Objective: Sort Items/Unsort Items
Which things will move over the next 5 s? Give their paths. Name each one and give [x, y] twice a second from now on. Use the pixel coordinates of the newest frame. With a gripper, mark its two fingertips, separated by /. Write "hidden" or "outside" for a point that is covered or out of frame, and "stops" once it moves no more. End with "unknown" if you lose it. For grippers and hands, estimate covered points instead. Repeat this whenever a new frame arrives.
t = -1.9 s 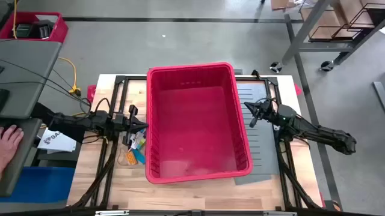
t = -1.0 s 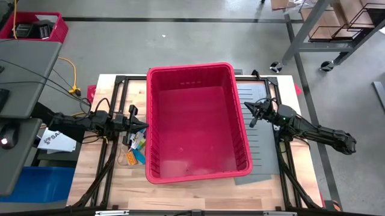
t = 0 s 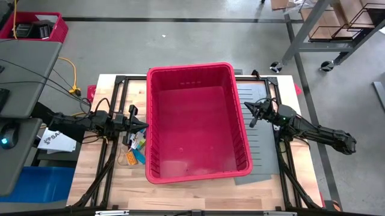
robot's left gripper: [149, 126]/[149, 126] [149, 126]/[149, 126] [149, 126]/[149, 126] [149, 126]/[149, 126] [120, 103]/[120, 103] [152, 96]/[152, 96] [178, 79]/[177, 79] [182, 75]/[182, 75] [183, 101]/[183, 101] [186, 115]/[186, 115] [182, 117]/[182, 117]
robot's right gripper: [244, 103]/[244, 103] [244, 103]/[244, 103] [244, 103]/[244, 103] [244, 103]/[244, 103] [244, 103]/[244, 103] [244, 103]/[244, 103] [244, 102]/[244, 102] [286, 81]/[286, 81] [242, 98]/[242, 98] [257, 134]/[257, 134] [259, 138]/[259, 138]

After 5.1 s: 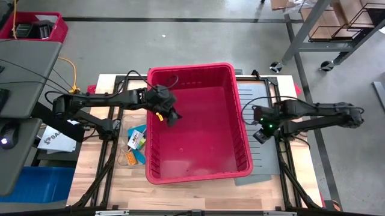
large pink plastic bin: [197, 124] [186, 125] [183, 125] [184, 126] [184, 126] [184, 126] [184, 126] [184, 126] [186, 126] [187, 127] [189, 127]
clear container of small colourful items: [135, 141] [129, 142] stops
robot's left gripper: [182, 117]/[182, 117] [170, 119]/[170, 119] [163, 107]/[163, 107] [164, 103]/[164, 103] [170, 99]/[170, 99] [177, 105]/[177, 105] [176, 103]/[176, 103] [176, 102]/[176, 102] [177, 111]/[177, 111] [190, 123]/[190, 123] [190, 129]/[190, 129]
robot's right gripper: [261, 141]/[261, 141] [239, 138]/[239, 138] [225, 135]/[225, 135] [229, 138]/[229, 138] [251, 129]/[251, 129] [256, 130]/[256, 130] [256, 132]/[256, 132] [253, 128]/[253, 128] [259, 125]/[259, 125] [257, 128]/[257, 128] [258, 132]/[258, 132]

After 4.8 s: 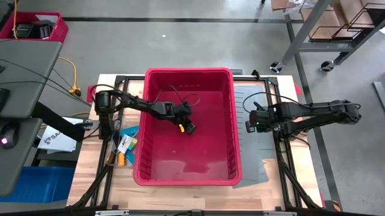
robot's right gripper: [256, 131]/[256, 131] [258, 131]/[258, 131] [254, 132]/[259, 132] [255, 135]/[262, 132] [251, 137]/[258, 136] [253, 134]/[259, 134] [253, 140]/[258, 141] [242, 131]/[246, 133] [254, 140]/[256, 140] [257, 137]/[257, 137] [263, 142]/[263, 142]

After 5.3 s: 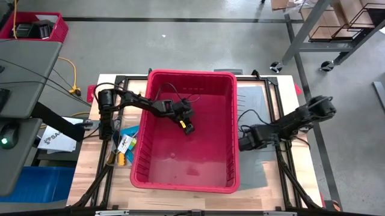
large pink plastic bin: [188, 132] [187, 133] [187, 133] [187, 139] [188, 144] [188, 145] [189, 146] [192, 147] [195, 149] stops
robot's left gripper: [193, 131]/[193, 131] [192, 131]/[192, 131] [192, 131]/[192, 131] [191, 138]/[191, 138] [192, 143]/[192, 143] [194, 152]/[194, 152] [200, 164]/[200, 164] stops
robot's right gripper: [256, 146]/[256, 146] [255, 143]/[255, 143] [254, 163]/[256, 163] [242, 165]/[249, 166] [254, 162]/[261, 161] [255, 164]/[262, 163] [259, 172]/[267, 171] [258, 174]/[265, 171] [253, 172]/[259, 169] [257, 169]/[263, 166] [255, 173]/[261, 169]

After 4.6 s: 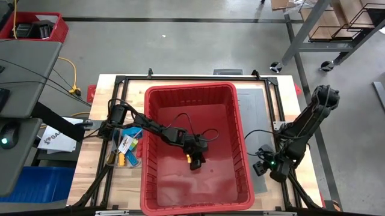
large pink plastic bin: [195, 149] [195, 149] [195, 149] [194, 149] [193, 149] [194, 148] [192, 147] [182, 151] [183, 151] stops
long grey slotted divider sheet: [245, 142] [246, 141] [246, 141] [243, 141] [238, 140] [236, 140] [233, 140] [230, 142] stops
robot's left gripper: [202, 161]/[202, 161] [202, 162]/[202, 162] [201, 163]/[201, 163] [202, 162]/[202, 162] [202, 161]/[202, 161] [204, 160]/[204, 160] [197, 154]/[197, 154] [189, 155]/[189, 155] [189, 156]/[189, 156] stops
robot's right gripper: [255, 171]/[261, 168] [257, 173]/[263, 169] [256, 170]/[263, 167] [249, 172]/[255, 169] [242, 171]/[246, 170] [239, 173]/[239, 173] [249, 168]/[249, 168] [254, 174]/[254, 174] [242, 174]/[247, 172] [237, 178]/[242, 175] [236, 181]/[237, 179]

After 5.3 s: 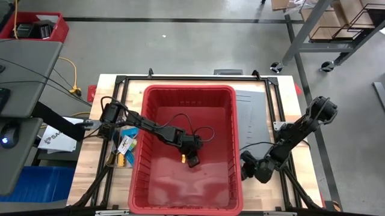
long grey slotted divider sheet: [229, 143] [229, 143] [230, 143] [235, 142] [242, 142] [249, 142] [252, 142] [252, 142] [252, 142] [248, 142] [244, 142]
robot's right gripper: [232, 177]/[233, 177] [238, 179]/[240, 178] [236, 173]/[237, 173] [233, 172]/[233, 172] [247, 170]/[247, 170] [264, 166]/[264, 166] [260, 163]/[260, 163] [271, 163]/[273, 163] [264, 166]/[272, 164] [256, 169]/[262, 166] [251, 171]/[256, 169]

